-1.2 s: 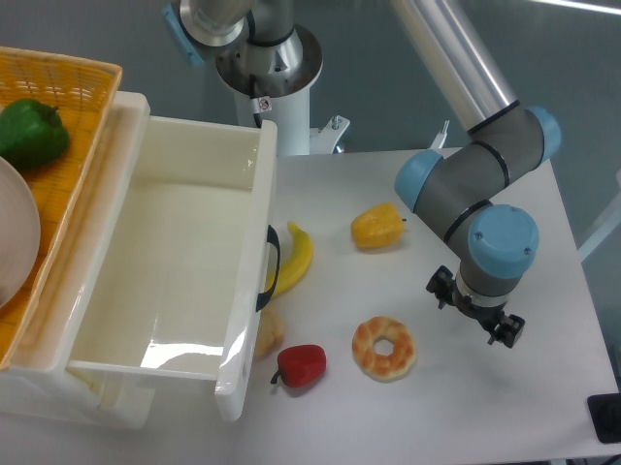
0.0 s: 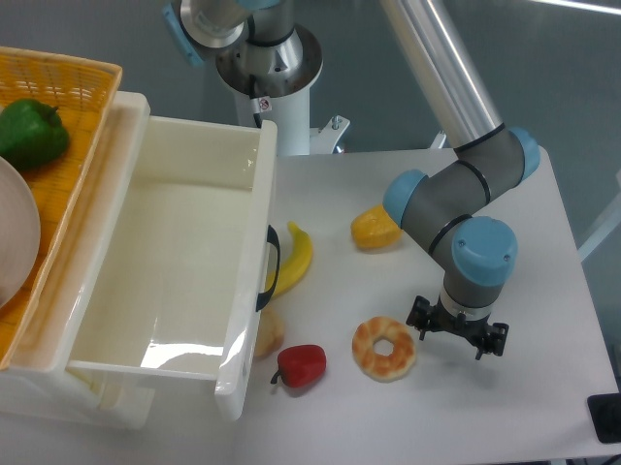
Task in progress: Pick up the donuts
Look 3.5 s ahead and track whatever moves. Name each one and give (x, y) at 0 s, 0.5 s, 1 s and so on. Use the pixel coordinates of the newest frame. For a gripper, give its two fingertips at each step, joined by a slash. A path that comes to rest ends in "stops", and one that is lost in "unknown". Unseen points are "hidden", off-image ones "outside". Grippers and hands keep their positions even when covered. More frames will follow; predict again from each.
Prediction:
glazed ring donut: (383, 349) (383, 349) (383, 349) (393, 347) (417, 344) (441, 341) (467, 332) (483, 324)
gripper: (478, 353)/(426, 335) (463, 359)/(410, 351) (427, 359)/(376, 350) (417, 356)/(385, 350) (409, 352)/(405, 351) (448, 347)/(448, 347) (498, 352)/(498, 352) unknown

